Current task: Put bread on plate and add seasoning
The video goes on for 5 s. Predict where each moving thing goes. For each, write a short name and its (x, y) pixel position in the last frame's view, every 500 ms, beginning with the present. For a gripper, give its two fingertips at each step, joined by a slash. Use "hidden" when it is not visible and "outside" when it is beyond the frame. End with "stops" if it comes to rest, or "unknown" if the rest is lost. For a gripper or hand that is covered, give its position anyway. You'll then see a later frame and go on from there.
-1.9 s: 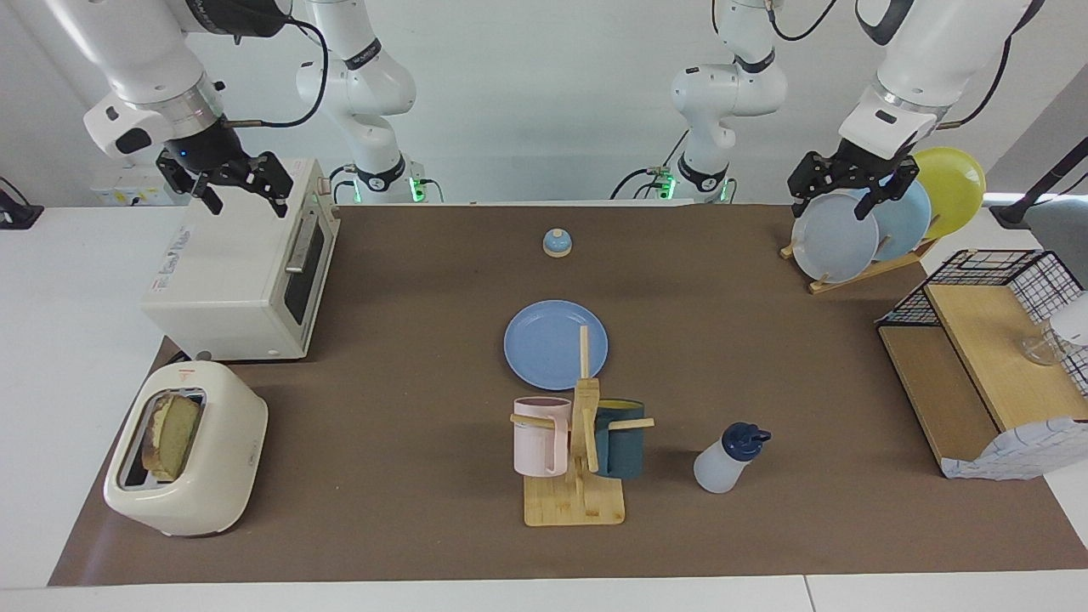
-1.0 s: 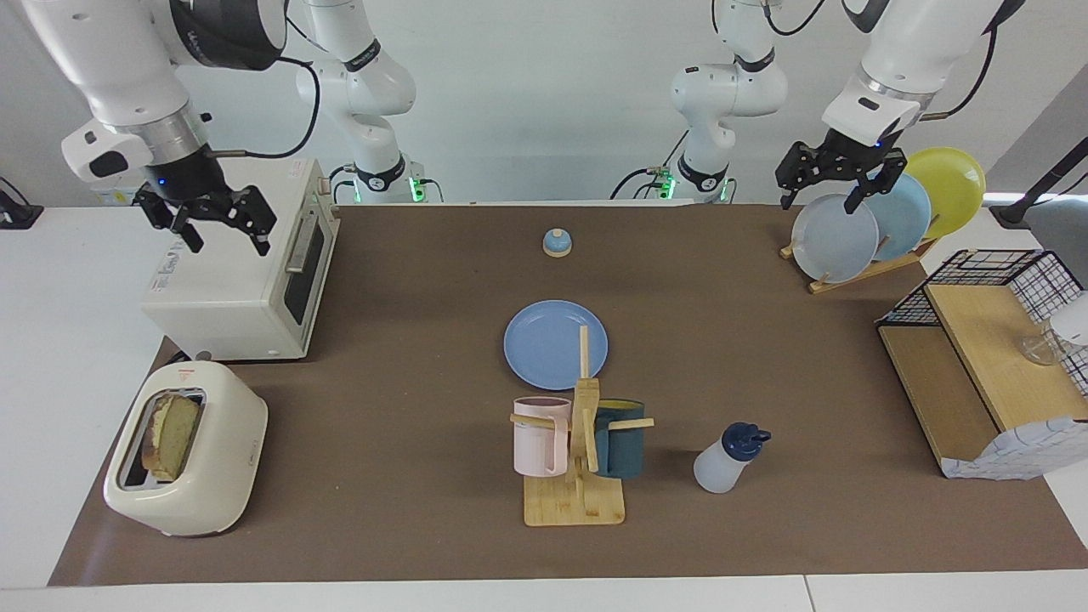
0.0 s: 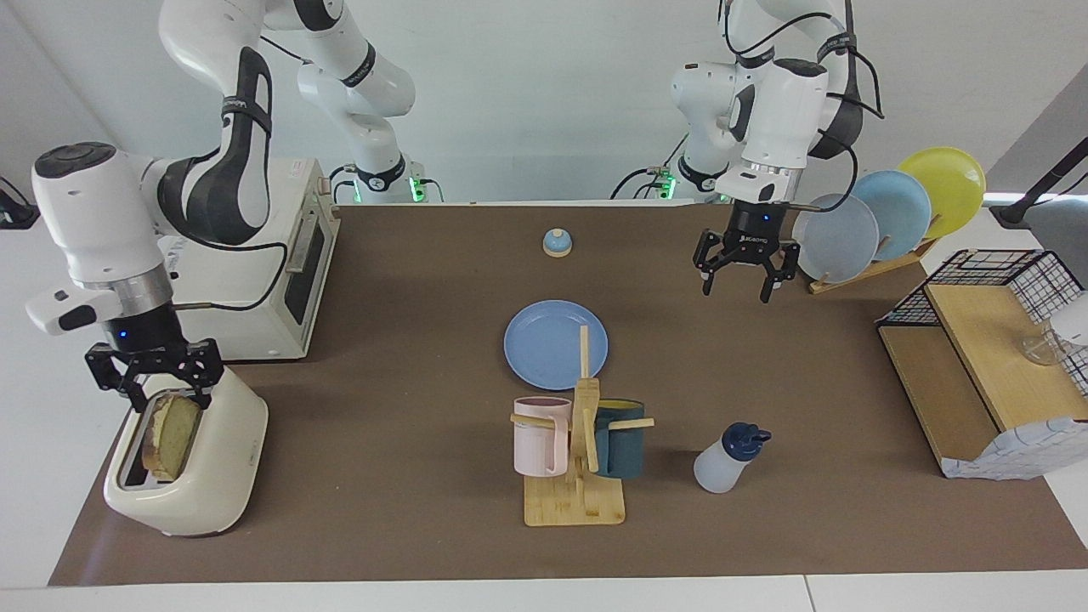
slice of bread: (172, 437) (173, 437) (169, 421) (226, 339) (343, 319) (464, 317) (546, 323) (557, 336) (555, 331) (550, 331) (535, 339)
robot's left gripper: (710, 294)/(764, 300) (702, 345)/(755, 352) (697, 380)/(747, 387) (701, 421)/(752, 422) (709, 453)/(763, 452) (712, 462)/(766, 461) (710, 464)/(763, 463) (701, 467)/(754, 466) (701, 476)/(752, 474) (702, 477)/(752, 475) (712, 482)/(743, 481)
robot's right gripper: (143, 409)/(205, 406) (168, 409)/(187, 408) (171, 385)/(179, 384) (194, 294)/(201, 293) (333, 286)/(338, 285) (475, 275)/(480, 275) (551, 296)/(555, 295) (559, 307)/(563, 307) (560, 301)/(564, 300) (540, 304)/(544, 303) (519, 310)/(543, 306)

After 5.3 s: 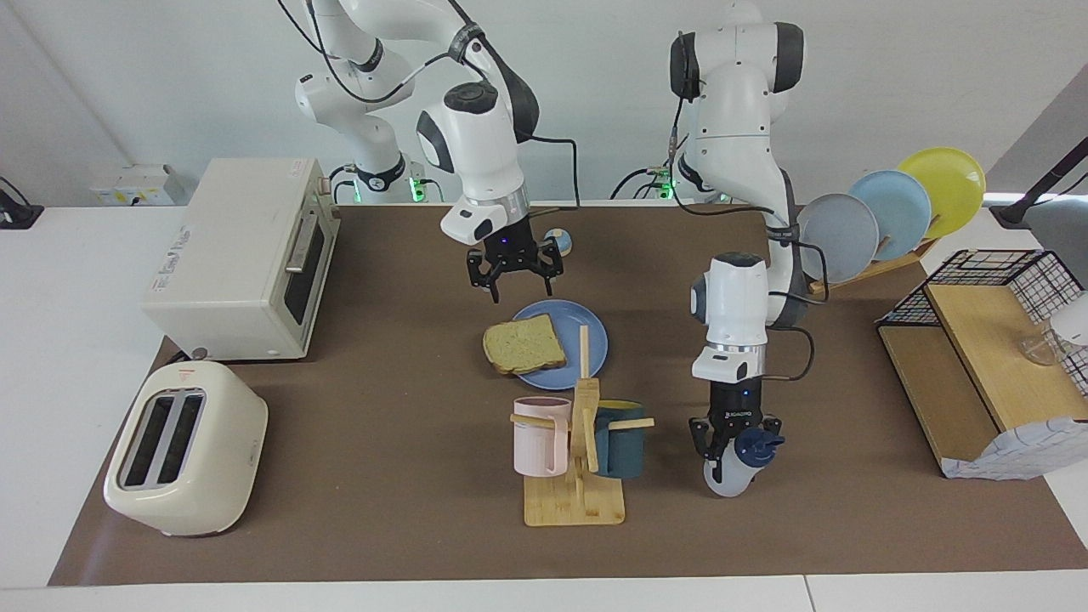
seasoning bottle with blue cap: (740, 462) (743, 393) (701, 304) (669, 233) (655, 204) stops
robot's left gripper: (722, 480)/(750, 479) (749, 394)/(780, 403) (703, 289)/(725, 306) (664, 235)/(677, 254) (653, 209)/(661, 229) stops
robot's right gripper: (499, 301)/(547, 294) (459, 282)/(513, 281) (455, 279)/(510, 276) (490, 242)/(544, 233) (579, 180)/(611, 170) (593, 182)/(620, 175) (602, 172)/(624, 165) stops

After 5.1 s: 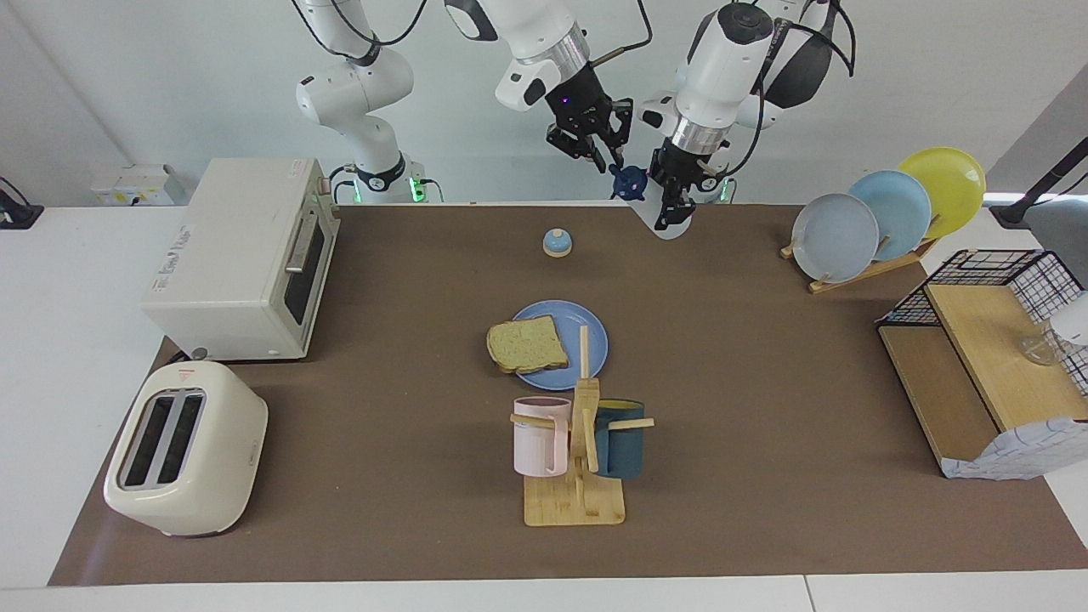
seasoning bottle with blue cap: (653, 201) (654, 201) (656, 203) (659, 205) (661, 206) (659, 205) (656, 205) (659, 221) (651, 256) (620, 274) (609, 283)
robot's left gripper: (652, 210)/(660, 228) (652, 210)/(660, 229) (653, 211)/(661, 230) (658, 213)/(667, 232) (658, 213)/(667, 232) (653, 212)/(662, 230) (653, 212)/(661, 230) (664, 226)/(674, 244) (654, 264)/(665, 282) (636, 274)/(644, 291) (627, 282)/(633, 298)
robot's right gripper: (606, 170)/(622, 165) (609, 170)/(624, 166) (612, 170)/(619, 168) (623, 173)/(629, 171) (623, 176)/(629, 174) (619, 181)/(624, 179) (528, 227)/(553, 222) (313, 250)/(369, 251) (233, 221)/(293, 227) (237, 211)/(297, 216) (234, 213)/(295, 217)

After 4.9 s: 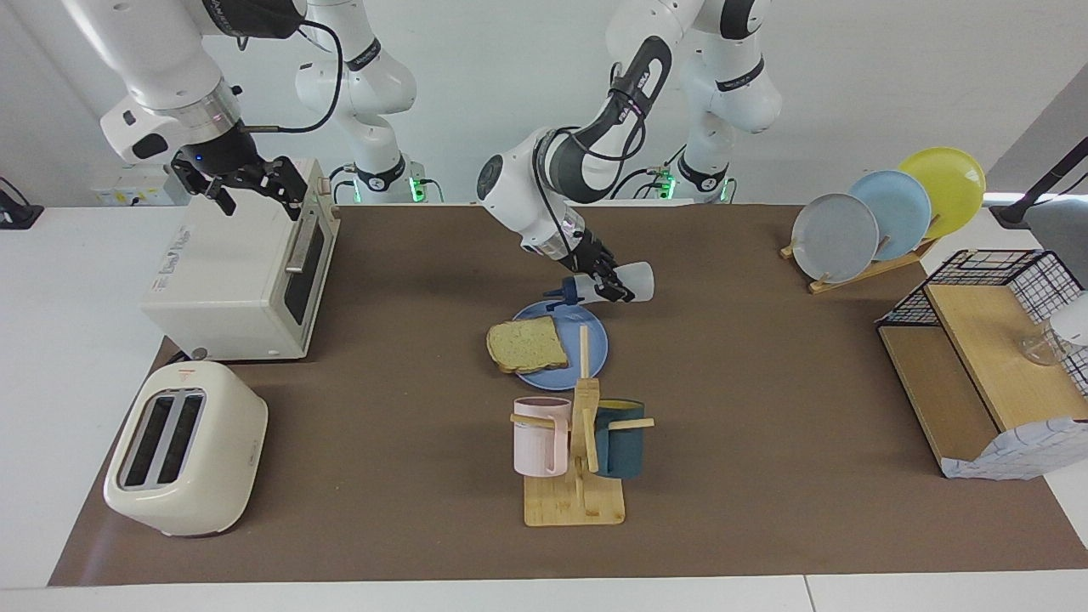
seasoning bottle with blue cap: (607, 284) (615, 281) (615, 289) (606, 295) (606, 303) (612, 313) (614, 314) (614, 311) (618, 317) (603, 297) (645, 283)
robot's left gripper: (625, 283)/(631, 299) (636, 275)/(641, 291) (636, 282)/(640, 297) (632, 292)/(632, 306) (622, 296)/(618, 309) (647, 317)/(642, 332) (610, 295)/(600, 309) (639, 309)/(632, 324) (641, 313)/(633, 328) (625, 294)/(618, 309) (668, 276)/(676, 288)

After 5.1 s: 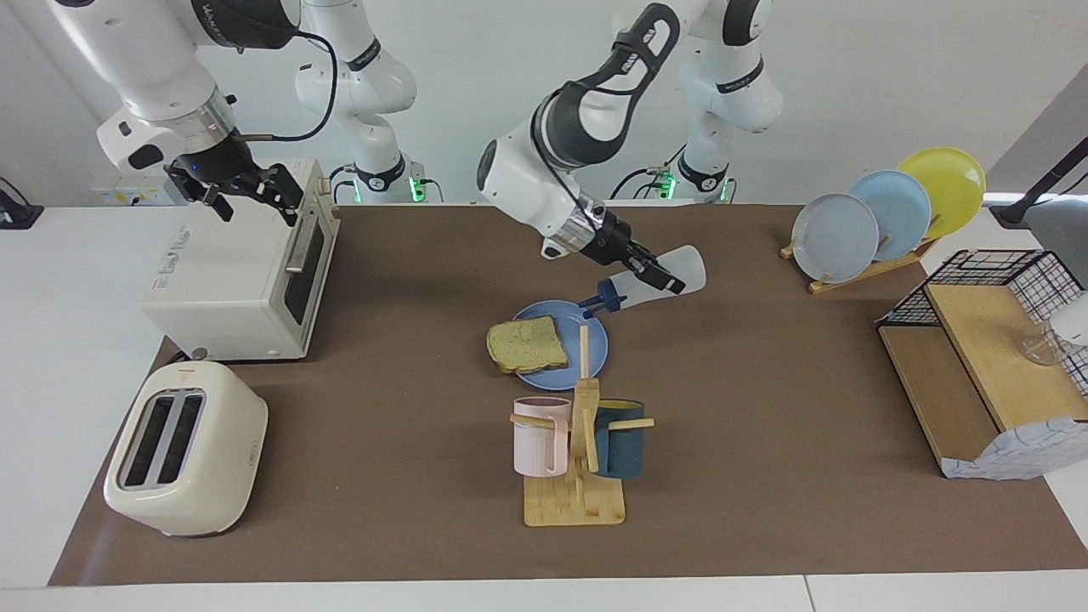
seasoning bottle with blue cap: (651, 280) (715, 286) (735, 324) (744, 351) (742, 385) (739, 418) (739, 428) stops
robot's left gripper: (671, 278)/(681, 289) (720, 289)/(746, 298) (722, 339)/(753, 342) (720, 368)/(750, 369) (724, 406)/(753, 409) (718, 438)/(745, 441) (719, 445)/(746, 448) (724, 447)/(747, 451) (711, 438)/(763, 446) stops

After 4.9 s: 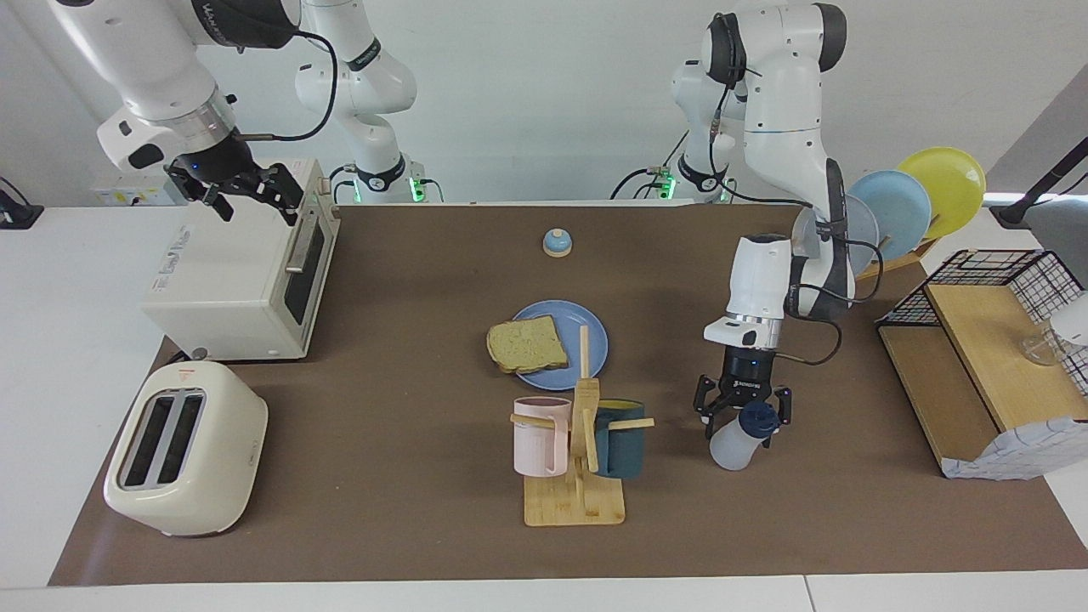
robot's left gripper: (713, 439)/(765, 446) (714, 418)/(765, 425) (685, 372)/(734, 381) (642, 334)/(694, 337) (677, 286)/(733, 285) (776, 226)/(838, 228) (844, 210)/(906, 213) (843, 203)/(905, 203) (852, 207)/(910, 208) (831, 241)/(887, 242) (844, 212)/(902, 214)

